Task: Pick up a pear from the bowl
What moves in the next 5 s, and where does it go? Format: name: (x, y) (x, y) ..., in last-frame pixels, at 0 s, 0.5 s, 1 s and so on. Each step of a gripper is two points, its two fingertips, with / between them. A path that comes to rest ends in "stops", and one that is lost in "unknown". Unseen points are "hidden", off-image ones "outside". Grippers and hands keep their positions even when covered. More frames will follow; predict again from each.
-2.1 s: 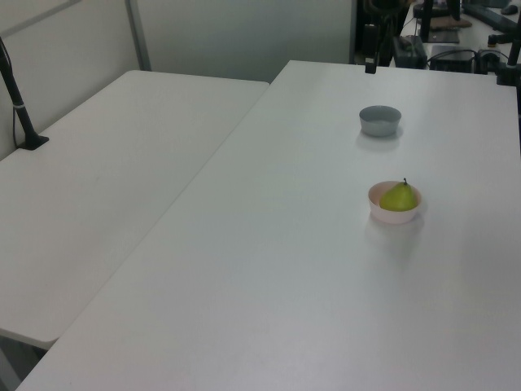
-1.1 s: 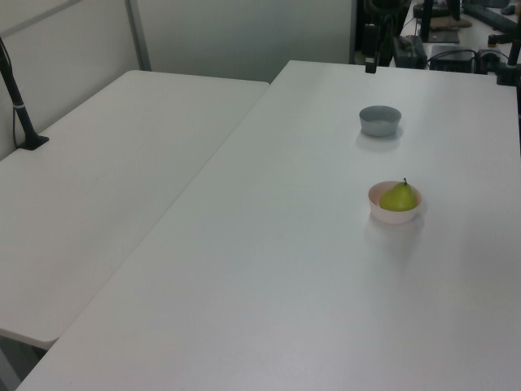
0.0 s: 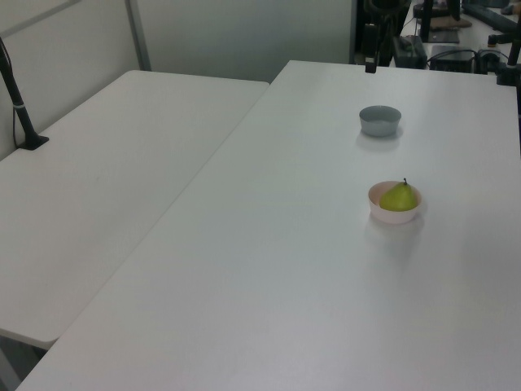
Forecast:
gripper: (385, 56)/(371, 71) (385, 56)/(372, 71) (390, 62)/(377, 78) (409, 99)/(404, 118) (405, 143)/(406, 166) (402, 166)/(406, 191) (399, 180)/(402, 201) (399, 184)/(402, 199) (399, 184)/(402, 199) (399, 182)/(402, 197) (399, 180)/(402, 193)

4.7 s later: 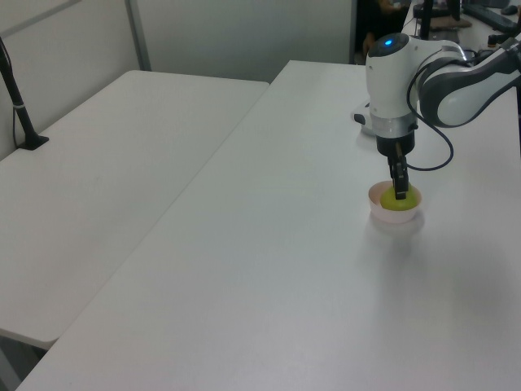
green pear: (399, 198) (400, 193) (387, 172) (357, 145) (329, 140) (317, 144) (313, 148) stops
gripper: (399, 182)/(402, 195) (400, 176)/(402, 190) (388, 155)/(390, 168) (360, 127)/(359, 139) (333, 124)/(329, 135) (319, 129)/(314, 139) (321, 136)/(316, 146) (321, 132)/(315, 148) (318, 114)/(309, 134) (330, 93)/(320, 114) (350, 78)/(338, 98)

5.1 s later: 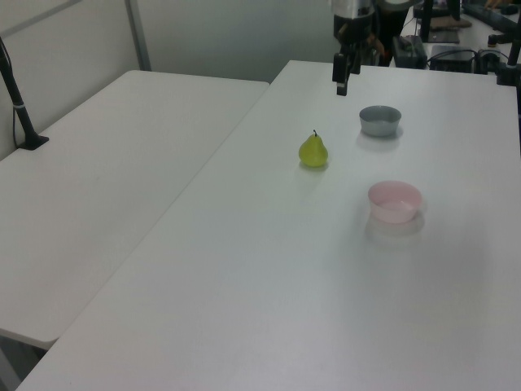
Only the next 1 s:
gripper: (356, 73)/(343, 93) (371, 66)/(357, 84) (379, 64)/(365, 82)

